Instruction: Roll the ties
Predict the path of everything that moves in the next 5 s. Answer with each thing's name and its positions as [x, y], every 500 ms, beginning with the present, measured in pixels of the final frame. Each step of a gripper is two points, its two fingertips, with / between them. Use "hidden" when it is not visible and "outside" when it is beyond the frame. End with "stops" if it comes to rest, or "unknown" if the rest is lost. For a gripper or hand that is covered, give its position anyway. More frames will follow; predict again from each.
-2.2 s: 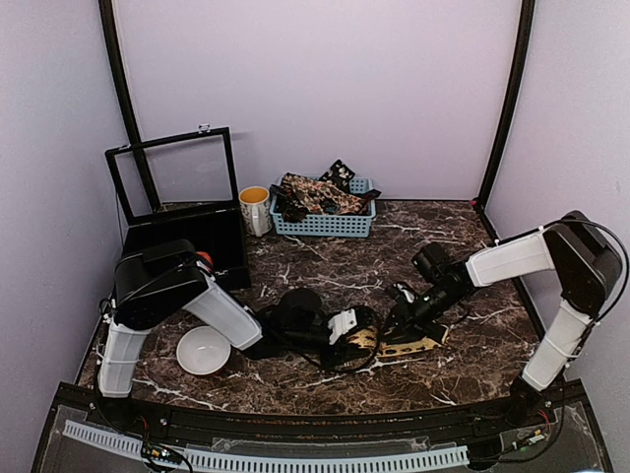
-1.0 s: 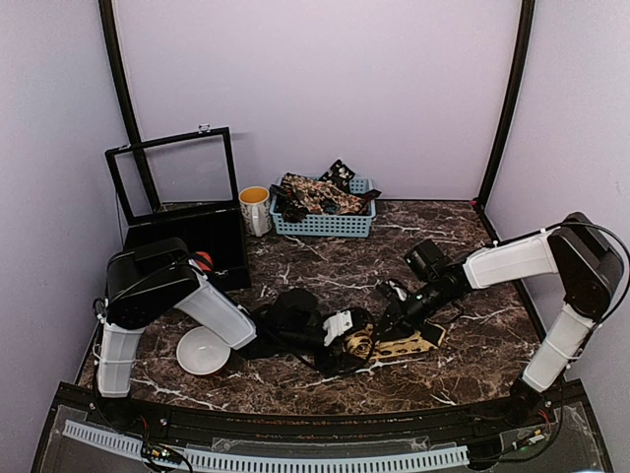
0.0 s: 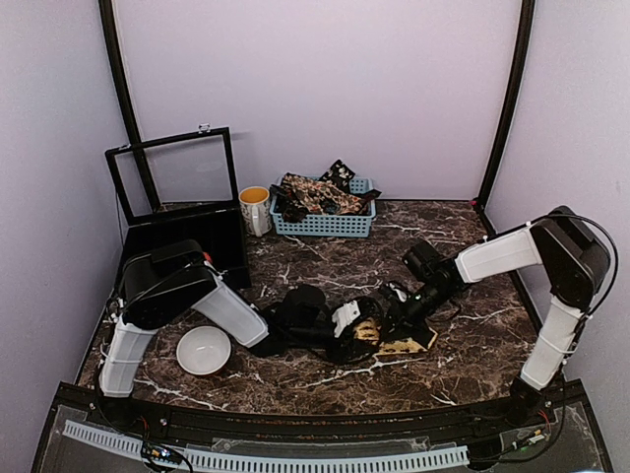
yellow patterned tie: [388, 338] [382, 343] [382, 345] [381, 345] [387, 345] [378, 342] [372, 340] [368, 339] [369, 337] [370, 335] [373, 333]
robot's left gripper: [369, 332]/[374, 351] [358, 340]/[362, 353] [359, 340]/[362, 354] [357, 335]/[363, 359] [364, 333]/[370, 365] [373, 328]/[379, 358] [362, 335]/[364, 356] [361, 337]/[364, 351] [361, 337]/[364, 351] [362, 327]/[368, 352] [368, 328]/[375, 353]
robot's right gripper: [378, 340]/[379, 340] [369, 326]/[380, 331] [362, 334]/[368, 338] [370, 339]/[370, 339] [387, 348]/[387, 348] [378, 344]/[379, 344] [365, 345]/[366, 345] [364, 323]/[375, 327] [357, 335]/[364, 337] [369, 338]/[370, 338] [383, 338]/[384, 338]

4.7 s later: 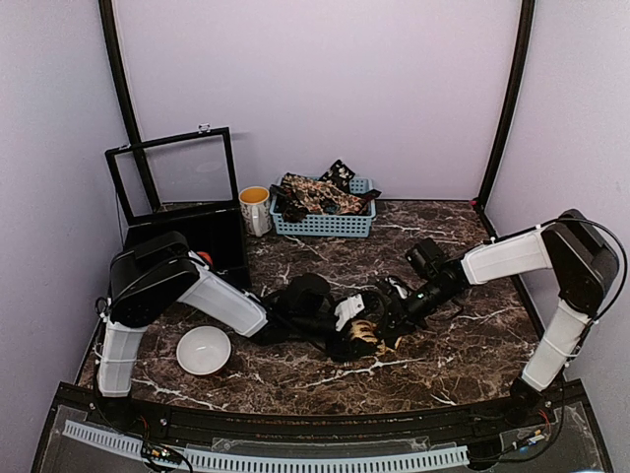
yellow patterned tie: [370, 334] [373, 333] [371, 334] [370, 336] [368, 336] [367, 336] [365, 335] [362, 341] [361, 334] [360, 324] [361, 302]
robot's left gripper: [368, 326]/[375, 351] [369, 329]/[375, 352] [375, 332]/[379, 344] [369, 337]/[372, 350] [369, 337]/[372, 350] [369, 338]/[372, 351] [367, 339]/[369, 352] [359, 329]/[366, 365] [361, 329]/[370, 353] [356, 318]/[367, 348] [316, 277]/[346, 302]
robot's right gripper: [376, 336]/[377, 337] [383, 337]/[383, 338] [381, 339]/[382, 339] [386, 323]/[401, 333] [375, 328]/[387, 343] [369, 330]/[380, 343] [372, 335]/[373, 336] [371, 335]/[372, 336] [370, 331]/[371, 332] [372, 325]/[373, 325] [376, 288]/[377, 289]

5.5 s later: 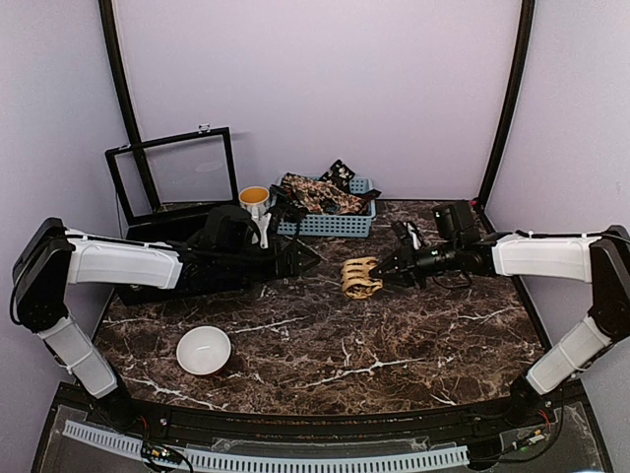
yellow patterned tie: [361, 277] [352, 265] [343, 268] [338, 270] [337, 268] [326, 267] [279, 252] [191, 247] [161, 263] [160, 272] [162, 273]
robot's left gripper: [293, 268]/[319, 260] [326, 283]/[339, 265] [343, 277]/[348, 258] [346, 278]/[351, 259] [347, 276]/[351, 262] [345, 276]/[348, 265] [290, 252]/[296, 242] [173, 239]/[185, 231] [156, 271]/[170, 267] [158, 275]/[172, 272] [158, 282]/[182, 276]
robot's right gripper: [371, 275]/[372, 276] [362, 262]/[362, 264] [353, 268]/[353, 269] [348, 269]/[349, 270] [348, 267]/[348, 268] [348, 269]/[351, 274] [353, 273]/[366, 287] [352, 273]/[370, 289] [350, 276]/[368, 292] stops

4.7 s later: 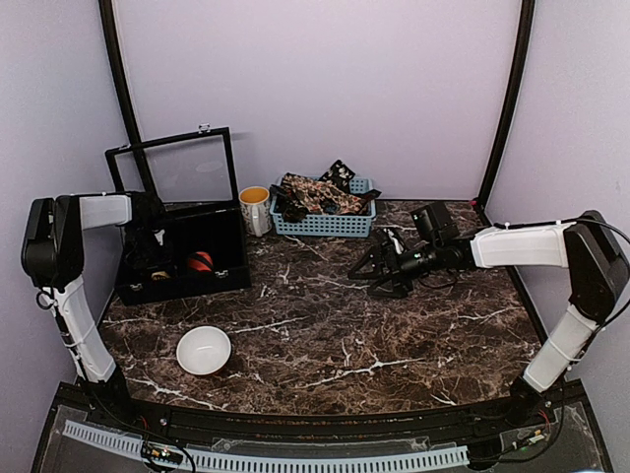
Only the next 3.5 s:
robot's left gripper: [161, 279]/[175, 276] [156, 281]/[181, 275] [149, 266]/[177, 260] [157, 269]/[177, 264] [157, 274]/[183, 268] [144, 235]/[177, 227] [187, 200]/[223, 200] [253, 263]/[288, 269]
robot's right gripper: [350, 276]/[368, 292] [347, 274]/[365, 291] [347, 274]/[365, 291] [347, 275]/[365, 293] [347, 276]/[365, 293] [359, 240]/[378, 255] [403, 183]/[429, 195] [408, 262]/[431, 277]

